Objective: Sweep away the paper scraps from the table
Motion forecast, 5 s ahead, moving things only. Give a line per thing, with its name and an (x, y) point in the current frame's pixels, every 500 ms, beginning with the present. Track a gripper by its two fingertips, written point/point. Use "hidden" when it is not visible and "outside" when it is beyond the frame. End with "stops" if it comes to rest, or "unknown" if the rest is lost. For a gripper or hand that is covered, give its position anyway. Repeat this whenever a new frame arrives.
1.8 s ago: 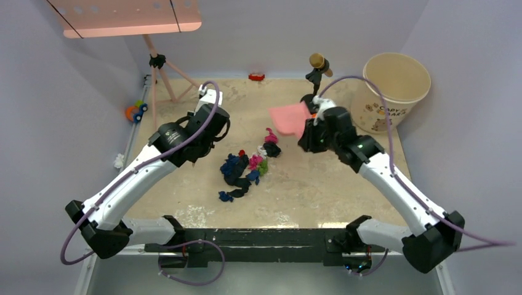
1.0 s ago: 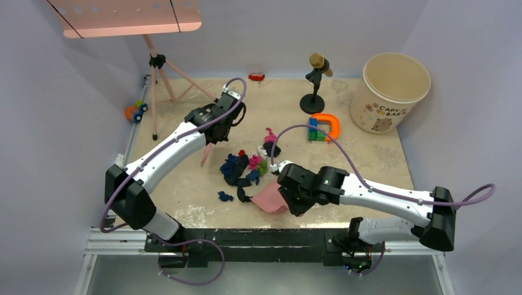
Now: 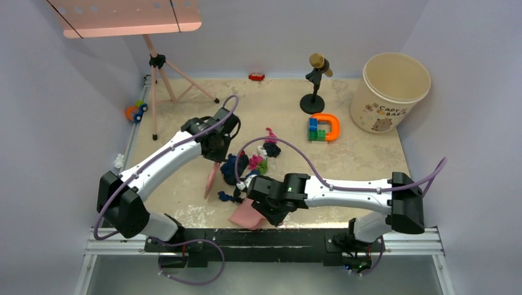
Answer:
pink dustpan: (250, 215) (250, 205) (250, 199) (250, 197) (250, 193) (248, 189) (251, 185) (275, 152) (332, 100) (374, 63) (385, 57)
pink hand brush: (212, 178) (225, 183) (224, 174) (227, 170) (236, 175) (230, 167) (219, 151) (207, 169) (204, 174) (201, 182) (202, 178)
green paper scrap: (263, 167) (266, 164) (268, 163) (270, 163) (272, 163) (272, 164) (272, 165) hidden (271, 165) stops
blue paper scrap: (225, 196) (237, 197) (243, 198) (246, 199) (249, 199) (246, 195) (250, 192) (274, 160) (330, 108) (376, 71) (398, 77)
large dark blue paper scrap: (230, 170) (228, 174) (228, 177) (236, 185) (242, 192) (238, 185) (240, 182) (267, 148) (326, 96) (373, 60) (390, 75)
long black paper scrap: (239, 191) (245, 188) (248, 187) (249, 187) (249, 184) (248, 176) (254, 174) (283, 144) (343, 94) (385, 65) (391, 79)
robot's left gripper: (217, 160)/(218, 160) (235, 170)/(237, 170) (222, 151)/(224, 152) (231, 148)/(232, 148) (238, 156)/(239, 156) (228, 148)/(230, 148) (215, 133)/(216, 133) (201, 155)/(203, 155) (197, 159)/(199, 159) (195, 169)/(196, 169) (196, 166)/(197, 166)
robot's right gripper: (273, 221)/(276, 216) (271, 207)/(274, 202) (273, 208)/(277, 204) (273, 207)/(276, 203) (270, 203)/(274, 200) (268, 202)/(272, 198) (272, 203)/(276, 199) (291, 175)/(296, 173) (342, 120)/(348, 121) (369, 87)/(372, 90) (374, 80)/(372, 84)

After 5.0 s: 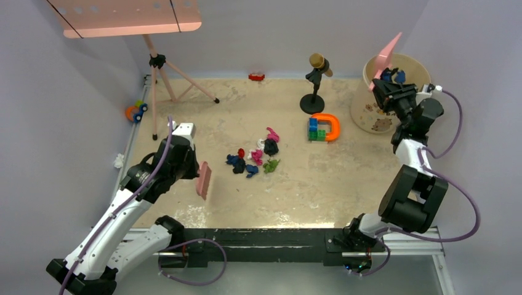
pink dustpan: (384, 57) (397, 59) (380, 33) (298, 114) (279, 157) (275, 175) (271, 193) (262, 185) (260, 178) (263, 176) (270, 161)
pink hand brush: (202, 178) (202, 178) (202, 177) (199, 173) (205, 159) (213, 152) (221, 146) (230, 149) (241, 156) (240, 153) (224, 142)
white paper scrap: (260, 144) (260, 144) (260, 144) (260, 144) (260, 144) (260, 144) (260, 144) (260, 144) (259, 143) (259, 142) (267, 134)
magenta paper scrap: (257, 156) (257, 156) (257, 156) (257, 156) (257, 156) (257, 156) (257, 156) (255, 157) (258, 157) (265, 160) (274, 146)
red paper scrap: (241, 153) (241, 153) (241, 153) (241, 153) (241, 153) (241, 153) (241, 153) (244, 154) (254, 157) (261, 160) (269, 147)
blue paper scrap: (252, 170) (252, 170) (252, 170) (252, 170) (252, 170) (252, 170) (252, 170) (252, 170) (259, 174) (268, 177) (274, 167)
blue paper scrap: (232, 160) (232, 160) (232, 160) (232, 160) (232, 160) (232, 160) (232, 160) (235, 161) (247, 167) (255, 171) (261, 159)
black paper scrap: (239, 166) (239, 166) (239, 166) (239, 166) (239, 166) (239, 166) (239, 166) (241, 167) (251, 172) (260, 174) (266, 164)
robot's left gripper: (196, 166)/(197, 166) (196, 165)/(197, 165) (196, 165)/(197, 165) (194, 160)/(195, 160) (204, 142)/(205, 142) (219, 126)/(220, 126) (227, 128)/(228, 129) (234, 132)/(235, 133) (245, 138)/(246, 139) (242, 137)/(243, 137) (221, 124)/(222, 124)
robot's right gripper: (373, 80)/(372, 84) (381, 83)/(379, 86) (367, 63)/(370, 65) (305, 140)/(310, 139) (296, 180)/(301, 177) (290, 196)/(294, 193) (290, 207)/(294, 204) (282, 199)/(286, 196) (279, 189)/(283, 186) (282, 189)/(286, 187) (280, 184)/(284, 182)

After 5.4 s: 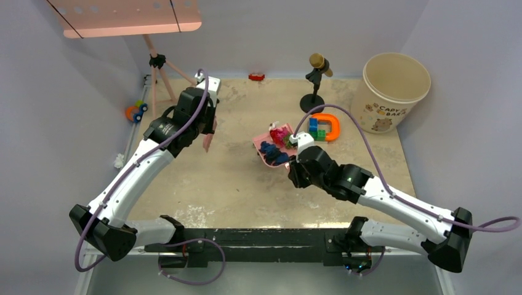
pink dustpan: (275, 148) (326, 105) (373, 68) (395, 57) (402, 54) (399, 56) (383, 53) (398, 63) (422, 70) stops
pink hand brush: (210, 134) (212, 135) (214, 136) (216, 137) (217, 137) (218, 139) (246, 146) (313, 162) (382, 166) (389, 155) (369, 162)
white paper scrap: (274, 126) (330, 85) (381, 54) hidden hidden hidden hidden hidden hidden hidden hidden
magenta paper scrap: (282, 134) (337, 101) (387, 69) (409, 71) hidden hidden hidden hidden hidden hidden hidden
green paper scrap: (288, 142) (340, 109) hidden hidden hidden hidden hidden hidden hidden hidden hidden
red paper scrap: (276, 134) (333, 95) (382, 65) (405, 71) hidden hidden hidden hidden hidden hidden hidden
blue paper scrap: (280, 158) (324, 116) (370, 81) (395, 73) hidden hidden hidden hidden hidden hidden hidden
blue paper scrap: (266, 147) (315, 103) (362, 67) (395, 61) hidden hidden hidden hidden hidden hidden hidden
black paper scrap: (272, 154) (318, 111) (366, 74) (395, 67) (392, 131) (393, 165) (396, 169) (396, 169) (396, 169) (394, 169) (387, 169)
robot's left gripper: (208, 119)/(209, 120) (211, 121)/(212, 121) (213, 122)/(214, 122) (214, 122)/(215, 123) (215, 123)/(217, 124) (217, 124)/(218, 125) (235, 128)/(236, 129) (301, 145)/(302, 145) (366, 151)/(366, 151) (373, 143)/(374, 143) (357, 153)/(358, 153)
robot's right gripper: (290, 175)/(295, 172) (324, 139)/(330, 139) (373, 92)/(379, 94) (381, 84)/(382, 88) (387, 79)/(385, 81) (384, 85)/(381, 87) (380, 74)/(382, 77) (371, 103)/(376, 105) (389, 108)/(395, 111) stops

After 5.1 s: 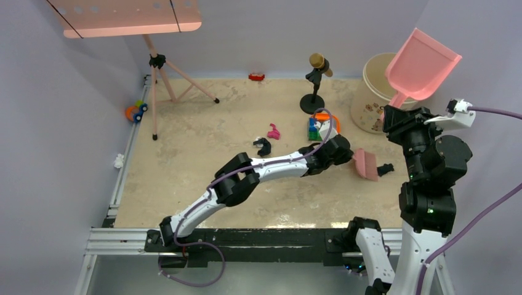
pink dustpan: (421, 68) (419, 69) (415, 72) (411, 75) (374, 85) (367, 90) (356, 95) (327, 109) (289, 170) (275, 215) (268, 203)
pink hand brush: (364, 164) (330, 160) (325, 163) (320, 165) (273, 152) (271, 121) (271, 131) (253, 140) hidden (238, 130) (248, 132)
curled pink paper scrap: (273, 132) (273, 132) (273, 132) (273, 132) (273, 132) (273, 132) (268, 137) (253, 151) stops
black paper scrap: (263, 147) (263, 147) hidden hidden hidden (263, 147) (260, 151) (252, 163) stops
black paper scrap: (385, 170) (339, 169) (324, 170) (309, 171) (263, 165) (259, 165) (257, 170) (254, 183) stops
robot's left gripper: (350, 153)/(351, 152) (299, 148)/(301, 148) (317, 141)/(318, 141) (316, 152)/(317, 152) (268, 135)/(269, 135) (261, 108)/(262, 107) (257, 122)/(258, 121) (239, 128)/(240, 127) (230, 99)/(231, 100) (246, 117)/(247, 118) (257, 123)/(257, 124)
robot's right gripper: (390, 105)/(395, 108) (389, 105)/(395, 108) (386, 108)/(392, 110) (385, 111)/(390, 114) (362, 118)/(367, 120) (359, 123)/(364, 124) (358, 124)/(363, 126) (327, 134)/(332, 135) (300, 190)/(305, 188) (297, 233)/(301, 229) (289, 220)/(293, 217)

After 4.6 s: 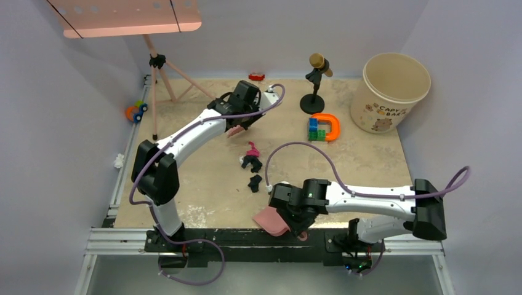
pink dustpan: (274, 221) (267, 201) (260, 183) (261, 176) (263, 168) (273, 146) (336, 90) (363, 54) (380, 51) (392, 51) (359, 51)
pink hand brush: (238, 130) (249, 134) (251, 145) (247, 155) (224, 151) (190, 171) (193, 173) (201, 177) stops
curled pink paper scrap: (253, 151) (253, 151) (253, 152) hidden hidden (281, 134) (346, 86) (378, 56) (392, 73) hidden hidden
black paper scrap: (252, 163) (252, 163) (252, 163) (260, 170) (265, 166) (276, 144) (342, 90) (366, 59) (385, 64) hidden hidden
black paper scrap: (254, 183) (254, 181) (252, 173) (257, 177) (262, 172) (270, 152) (330, 95) (359, 56) (382, 67) hidden hidden
robot's left gripper: (249, 118)/(250, 119) (258, 125)/(258, 126) (261, 133)/(261, 134) (255, 139)/(256, 140) (223, 124)/(224, 125) (190, 152)/(192, 152) (190, 162)/(191, 163) (197, 167)/(198, 167) stops
robot's right gripper: (296, 233)/(300, 230) (286, 215)/(290, 212) (276, 196)/(281, 193) (279, 191)/(283, 188) (280, 190)/(285, 187) (288, 172)/(293, 171) (339, 121)/(346, 122) (353, 78)/(356, 82) (366, 74)/(365, 77) (374, 71)/(371, 74) (354, 62)/(355, 64)

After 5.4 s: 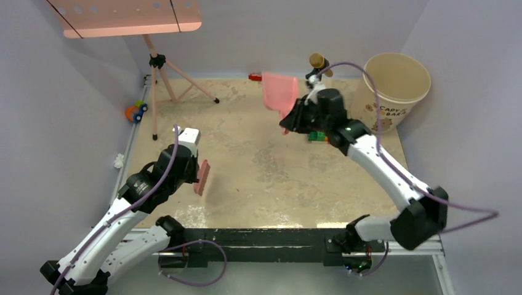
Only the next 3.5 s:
pink dustpan: (280, 94) (268, 127) (277, 127) stops
pink hand brush: (201, 176) (194, 171) (199, 174) (239, 144) (264, 110) (275, 118) stops
robot's left gripper: (196, 166)/(197, 166) (188, 162)/(190, 162) (193, 163)/(195, 163) (228, 134)/(229, 134) (252, 91)/(253, 91) (247, 107)/(264, 95) (210, 122)/(233, 114) (193, 161)/(214, 154)
robot's right gripper: (281, 124)/(286, 124) (277, 145)/(282, 144) (283, 135)/(304, 132) (292, 137)/(315, 134) (296, 132)/(319, 131) (297, 131)/(320, 130) (305, 128)/(329, 128) (334, 138)/(357, 140)

